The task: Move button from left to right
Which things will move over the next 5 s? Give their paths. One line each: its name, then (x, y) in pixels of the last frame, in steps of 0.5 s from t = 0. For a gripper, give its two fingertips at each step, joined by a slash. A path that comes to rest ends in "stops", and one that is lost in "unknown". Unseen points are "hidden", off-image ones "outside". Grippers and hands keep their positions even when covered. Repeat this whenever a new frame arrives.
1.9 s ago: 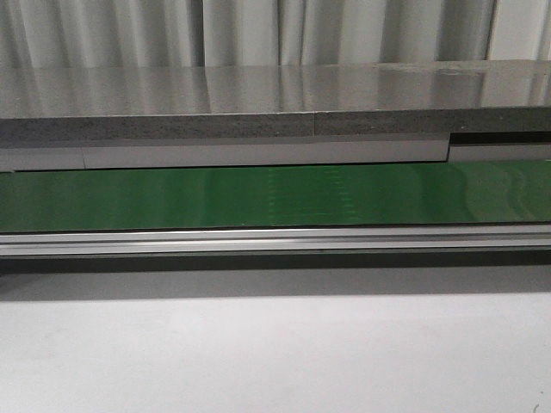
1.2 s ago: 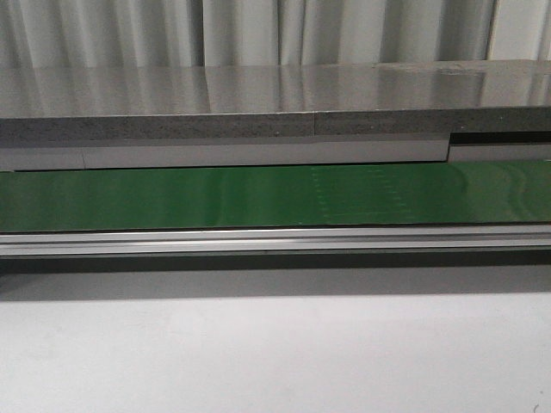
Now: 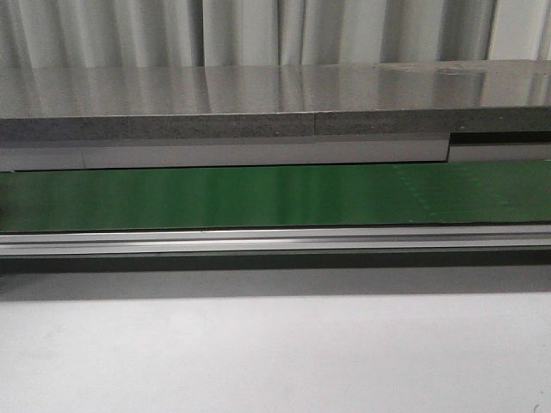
black push button with yellow cap: hidden hidden hidden (88, 185) (130, 184) (169, 183) (210, 182) (251, 182) (292, 181) (332, 180) (372, 179)

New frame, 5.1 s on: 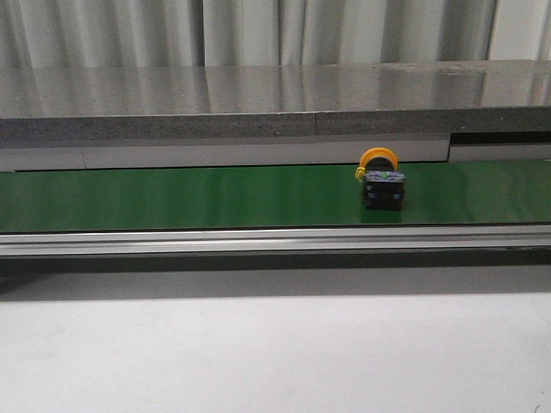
black push button with yellow cap: (381, 179) (423, 178) (459, 175) (467, 171) hidden hidden hidden hidden hidden hidden hidden
robot's right gripper: outside (431, 121)/(492, 130) (424, 182)/(479, 183) (440, 163)/(479, 163) outside outside outside outside outside outside outside

